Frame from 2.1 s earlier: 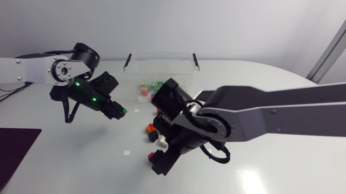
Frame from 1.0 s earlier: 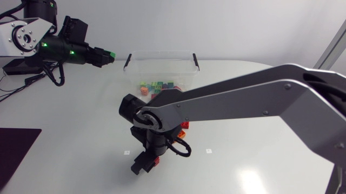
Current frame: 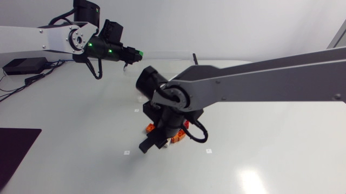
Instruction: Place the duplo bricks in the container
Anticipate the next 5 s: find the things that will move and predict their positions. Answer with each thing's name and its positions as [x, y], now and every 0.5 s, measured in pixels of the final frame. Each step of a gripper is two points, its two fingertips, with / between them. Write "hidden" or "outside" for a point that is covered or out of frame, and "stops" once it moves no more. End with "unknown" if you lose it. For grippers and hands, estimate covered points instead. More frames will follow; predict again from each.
green brick: [140, 54] [144, 69] [148, 84] [149, 90] [149, 90] [149, 90] [149, 90] hidden hidden [149, 90] [149, 90]
red brick: hidden hidden [170, 61] [170, 58] [170, 66] [168, 92] stops
black brick: hidden hidden [153, 136] [153, 136] [153, 136] [153, 136] [153, 136] [153, 137] [151, 141] [148, 135] [145, 113]
robot's left gripper: [137, 58]/[142, 60] [134, 60]/[148, 65] [131, 72]/[143, 86] [147, 98]/[152, 119] [153, 114]/[150, 137] [155, 126]/[146, 147] [157, 131]/[145, 148] [157, 134]/[147, 146] [154, 139]/[148, 146] [147, 137]/[142, 145] [145, 113]/[144, 122]
robot's right gripper: [158, 146]/[163, 142] [171, 102]/[177, 99] [170, 65]/[176, 64] [169, 61]/[173, 61] [166, 57]/[175, 56] [169, 68]/[187, 66] [179, 84]/[198, 80] [181, 102]/[200, 96] [178, 125]/[196, 115] [184, 128]/[202, 121] [179, 115]/[197, 111]

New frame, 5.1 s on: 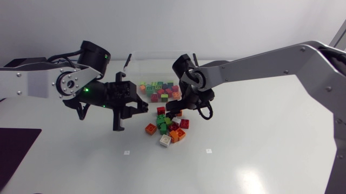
black brick: [144, 108] [138, 88] [131, 68] [128, 51] [133, 48] [140, 70] [144, 96] [145, 97] [146, 98] hidden hidden
orange brick: [179, 111] [180, 111] [181, 111] [183, 110] [187, 100] [188, 84] [184, 72] [176, 62] [170, 57] [167, 73] [164, 88]
robot's left gripper: [143, 106]/[143, 115] [134, 79]/[137, 87] [127, 67]/[132, 74] [121, 44]/[128, 50] [130, 49]/[137, 52] [133, 53]/[144, 57] [131, 56]/[147, 64] [132, 89]/[141, 106] [141, 104]/[147, 123] [142, 115]/[148, 134] [143, 121]/[153, 135]
robot's right gripper: [177, 115]/[194, 111] [176, 115]/[191, 112] [176, 112]/[186, 111] [179, 111]/[184, 111] [183, 98]/[188, 97] [184, 84]/[190, 84] [182, 66]/[188, 67] [173, 53]/[178, 54] [167, 54]/[172, 55] [163, 59]/[182, 59] [171, 57]/[194, 57]

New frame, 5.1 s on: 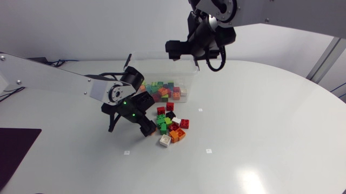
orange brick: [151, 129] [150, 123] [149, 118] [147, 110] [143, 95] [141, 81] [140, 68] [142, 55] [149, 65] [153, 117] [156, 169]
red brick: [170, 107] [170, 107] [170, 107] [170, 107] hidden hidden hidden hidden [179, 92] [180, 76] [181, 61]
robot's left gripper: [144, 121]/[155, 134] [145, 127]/[155, 137] [147, 129]/[152, 133] [142, 112]/[147, 116] [139, 98]/[145, 103] [138, 87]/[144, 92] [137, 74]/[143, 79] [138, 54]/[145, 59] [147, 61]/[154, 65] [143, 65]/[158, 75] [135, 66]/[153, 80]
robot's right gripper: [173, 62]/[197, 62] [182, 83]/[205, 81] [183, 110]/[204, 106] [174, 115]/[193, 109] [169, 117]/[183, 107] [167, 112]/[178, 101] [168, 111]/[174, 105] [171, 112]/[174, 109] [181, 95]/[184, 92] [186, 70]/[191, 67] [182, 62]/[186, 60]

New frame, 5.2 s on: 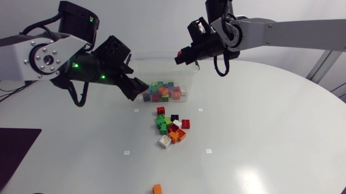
orange brick: [157, 190] [159, 192] [160, 193] [160, 193] hidden hidden hidden [153, 190] [152, 126] [160, 70] [157, 54]
red brick: [181, 54] [177, 73] [174, 88] stops
robot's left gripper: [134, 75]/[149, 92] [138, 116]/[142, 143] [150, 152]/[140, 185] [158, 183]/outside [162, 188]/outside [162, 193]/outside outside [156, 193]/outside [154, 125]/[153, 135] [160, 64]/[164, 71] [152, 50]/[157, 54]
robot's right gripper: [180, 60]/[185, 58] [172, 61]/[186, 56] [183, 55]/[201, 50] [200, 71]/[219, 65] [205, 81]/[225, 74] [210, 79]/[231, 71] [212, 81]/[234, 72] [201, 105]/[222, 94] [185, 123]/[204, 115] [184, 123]/[202, 118] [183, 124]/[201, 119]

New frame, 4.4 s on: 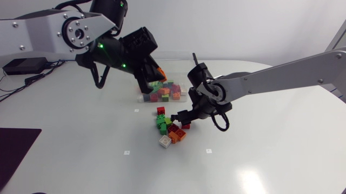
orange brick: [161, 74] [157, 54] hidden [154, 92] stops
red brick: [185, 124] [185, 124] [185, 124] [185, 124] [188, 123] [190, 123] [199, 109] [203, 87] [198, 69] [189, 59] [182, 58]
robot's left gripper: [161, 73]/[164, 81] [153, 50]/[158, 55] [148, 47]/[158, 53] [129, 31]/[148, 42] [115, 36]/[136, 49] [117, 74]/[134, 92] [138, 109]/[148, 128] [147, 117]/[156, 135] [153, 117]/[161, 133] [158, 120]/[165, 133] [162, 126]/[164, 132]
robot's right gripper: [184, 124]/[202, 118] [183, 123]/[202, 118] [184, 126]/[202, 120] [179, 124]/[198, 118] [183, 128]/[197, 123] [186, 125]/[192, 123] [195, 109]/[202, 107] [198, 90]/[206, 89] [194, 67]/[202, 67] [184, 61]/[192, 61] [177, 61]/[185, 61]

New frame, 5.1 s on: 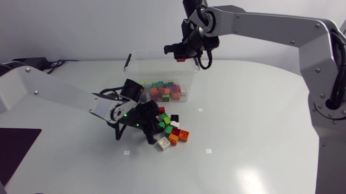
red brick: [181, 58] [177, 56] [180, 80] [181, 86] [181, 86] [181, 86] [181, 86] hidden hidden [181, 86] hidden
green brick: [161, 126] [154, 133] [145, 109] [143, 73] [149, 55] [153, 52] [157, 75] [157, 82] stops
robot's left gripper: [161, 128]/[163, 133] [155, 135]/[156, 139] [145, 120]/[147, 125] [142, 74]/[145, 78] [151, 57]/[154, 60] [153, 55]/[157, 58] [150, 50]/[161, 58] [135, 49]/[151, 60] [122, 72]/[136, 88] [117, 84]/[130, 103] [126, 110]/[134, 132]
robot's right gripper: [177, 60]/[184, 60] [173, 57]/[180, 57] [169, 62]/[185, 61] [176, 55]/[197, 55] [183, 87]/[204, 84] [179, 119]/[199, 111] [174, 132]/[189, 119] [174, 142]/[185, 126] [173, 151]/[182, 134] [171, 148]/[179, 134] [173, 145]/[179, 134]

